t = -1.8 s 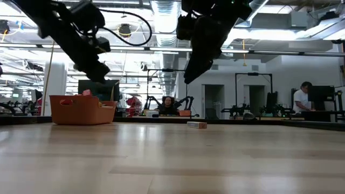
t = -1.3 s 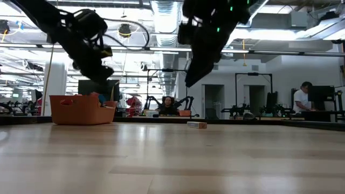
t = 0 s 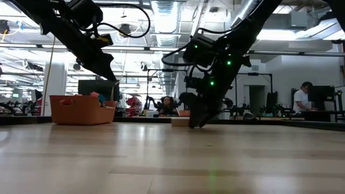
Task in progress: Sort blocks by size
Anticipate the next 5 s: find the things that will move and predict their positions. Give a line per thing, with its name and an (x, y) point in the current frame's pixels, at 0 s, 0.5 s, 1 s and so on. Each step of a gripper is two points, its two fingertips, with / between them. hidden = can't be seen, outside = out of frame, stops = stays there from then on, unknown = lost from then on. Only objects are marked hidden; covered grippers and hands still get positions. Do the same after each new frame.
plain wooden block: (183, 123) (169, 123) (158, 123) (158, 123) (149, 114) (131, 82) hidden hidden hidden hidden hidden
robot's left gripper: (109, 76)/(115, 79) (116, 78)/(118, 80) (138, 98)/(136, 101) (158, 116)/(155, 122) (150, 122)/(149, 123) (123, 82)/(123, 83) (100, 88)/(101, 90) (116, 71)/(118, 71) (115, 48)/(113, 45) (100, 52)/(99, 50) (89, 42)/(89, 41)
robot's right gripper: (191, 130)/(201, 128) (189, 129)/(192, 127) (171, 120)/(173, 120) (194, 127)/(195, 127) (192, 125)/(193, 125) (191, 125)/(193, 125) (190, 124)/(192, 124) (191, 115)/(192, 114) (218, 74)/(217, 76) (245, 82)/(244, 84) (258, 70)/(257, 72)

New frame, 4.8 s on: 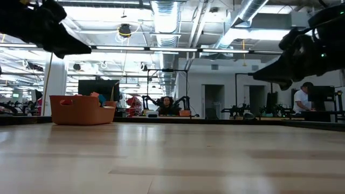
robot's left gripper: (91, 52)/(90, 51) (93, 39)/(93, 39) (94, 47)/(94, 47) (93, 59)/(93, 59) stops
robot's right gripper: (253, 77)/(252, 79) (265, 54)/(264, 56) (267, 54)/(265, 56) stops

